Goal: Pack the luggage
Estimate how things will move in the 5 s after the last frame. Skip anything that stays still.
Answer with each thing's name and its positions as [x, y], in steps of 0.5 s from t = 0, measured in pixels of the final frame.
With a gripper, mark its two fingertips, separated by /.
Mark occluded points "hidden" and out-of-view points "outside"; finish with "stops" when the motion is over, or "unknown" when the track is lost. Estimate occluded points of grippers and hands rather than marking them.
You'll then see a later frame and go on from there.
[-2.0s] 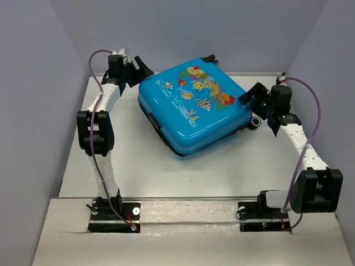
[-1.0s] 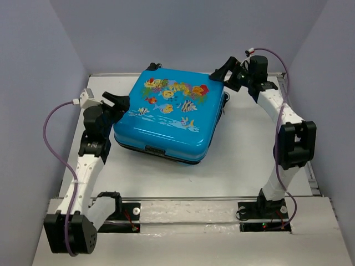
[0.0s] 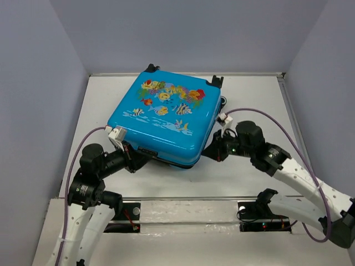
blue suitcase with fish print: [165, 117] [165, 117] [165, 117] [168, 114] [168, 114] [167, 111] [166, 105] [166, 102] [167, 102] [173, 101] [182, 101]
robot's left gripper: [152, 156]/[152, 156] [156, 162]/[156, 162] [156, 157]/[156, 157] [166, 144]/[167, 144] [172, 162]/[175, 163] [177, 154]/[182, 154] [178, 152]/[183, 152] [148, 124]/[165, 122] [101, 106]/[116, 96] [118, 100]/[132, 93] [130, 104]/[144, 98]
robot's right gripper: [201, 151]/[201, 151] [195, 172]/[196, 170] [192, 167]/[196, 164] [192, 166]/[198, 162] [192, 161]/[197, 158] [192, 162]/[192, 162] [181, 163]/[181, 163] [178, 161]/[178, 161] [174, 169]/[174, 169] [173, 165]/[188, 160] [221, 114]/[237, 119]

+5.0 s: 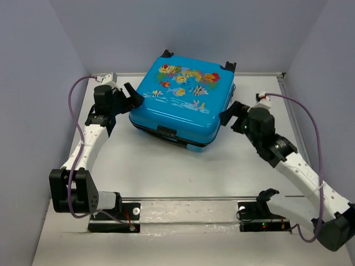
blue suitcase with fish print: [183, 101] [186, 101] [178, 98] [178, 98] [178, 98] [178, 98] [177, 97] [181, 95] [187, 95] [180, 101] [180, 101]
robot's left gripper: [130, 104]/[144, 98] [136, 109]/[150, 105] [135, 121]/[150, 118] [134, 117]/[150, 114] [133, 115]/[148, 112] [128, 120]/[144, 116] [133, 124]/[147, 121] [139, 122]/[153, 118] [148, 125]/[161, 122] [146, 135]/[159, 130] [142, 115]/[157, 113]
robot's right gripper: [221, 113]/[237, 119] [214, 96]/[227, 101] [207, 82]/[218, 86] [227, 90]/[232, 88] [224, 143]/[229, 143] [217, 133]/[222, 131] [217, 128]/[217, 128] [192, 138]/[192, 138] [158, 144]/[158, 144] [140, 147]/[140, 147] [170, 167]/[179, 166]

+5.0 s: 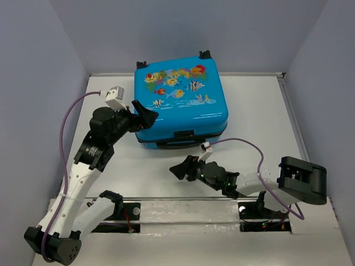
blue suitcase with fish print: [180, 101] [180, 101] [180, 101] [186, 98] [192, 99] [203, 105] [205, 109] [204, 109] [204, 108] [181, 102] [179, 102]
robot's left gripper: [141, 115]/[157, 113] [134, 117]/[151, 114] [135, 119]/[151, 115] [145, 121]/[160, 117] [156, 124]/[172, 120] [147, 105]/[163, 101] [143, 97]/[154, 87] [154, 88]/[161, 77] [152, 79]/[155, 72] [122, 82]/[126, 74] [117, 103]/[121, 95]
robot's right gripper: [170, 167]/[179, 167] [180, 149]/[184, 154] [177, 147]/[181, 152] [188, 139]/[192, 145] [196, 136]/[197, 138] [217, 144]/[218, 146] [220, 151]/[222, 152] [218, 151]/[220, 153] [216, 150]/[218, 152] [216, 126]/[219, 127] [222, 118]/[225, 119]

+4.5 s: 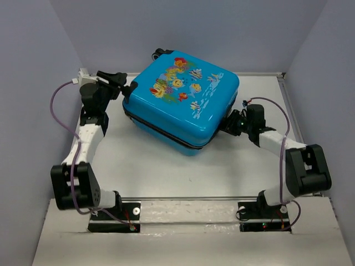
robot's left gripper: [122, 82]/[126, 74] [117, 103]/[121, 95] [118, 101]/[122, 92] [117, 100]/[121, 91] [117, 100]/[121, 92] [107, 107]/[113, 101] [168, 154]/[168, 154] [174, 145]/[174, 145] [175, 145]/[175, 145] [118, 101]/[132, 93] [121, 99]/[131, 88]
robot's right gripper: [216, 126]/[219, 127] [222, 119]/[225, 119] [208, 150]/[213, 149] [205, 148]/[209, 146] [204, 148]/[204, 148] [206, 149]/[206, 149] [206, 152]/[206, 152] [194, 161]/[194, 161] [174, 152]/[174, 152] stops

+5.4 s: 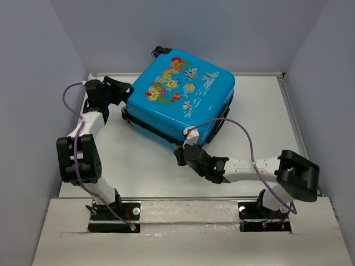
blue suitcase with fish print: [180, 100] [178, 102] [180, 106] [194, 102] [212, 90] [214, 90] [214, 97] [214, 99] [214, 99] [206, 98] [198, 95]
robot's left gripper: [126, 92]/[130, 84] [123, 105]/[127, 97] [126, 136]/[131, 131] [169, 139]/[176, 136] [204, 131]/[214, 130] [203, 128]/[217, 127] [129, 83]/[148, 83] [143, 87]/[159, 91] [155, 91]/[164, 95] [150, 99]/[160, 100] [160, 125]/[170, 124]
robot's right gripper: [173, 152]/[173, 152] [170, 152]/[170, 152] [142, 163]/[142, 163] [183, 155]/[183, 155] [196, 144]/[196, 144] [191, 134]/[191, 134] [204, 149]/[204, 149] [205, 153]/[205, 153] [204, 154]/[204, 154] [201, 147]/[201, 147] [214, 137]/[214, 137]

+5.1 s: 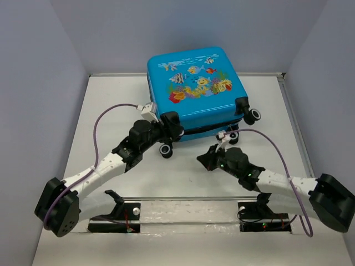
robot's left gripper: [174, 129]/[183, 128] [180, 132]/[188, 131] [171, 132]/[178, 130] [168, 132]/[175, 131] [167, 132]/[175, 131] [175, 130]/[181, 128] [175, 130]/[181, 127] [174, 132]/[179, 129] [173, 132]/[178, 129] [173, 133]/[177, 130] [152, 130]/[156, 129]
robot's right gripper: [198, 155]/[198, 155] [196, 140]/[197, 140] [224, 137]/[232, 137] [227, 129]/[234, 129] [226, 122]/[226, 122] [181, 140]/[181, 140] [146, 164]/[146, 164] [178, 150]/[192, 143] [169, 137]/[184, 129] [171, 136]/[180, 130] [169, 137]/[178, 131]

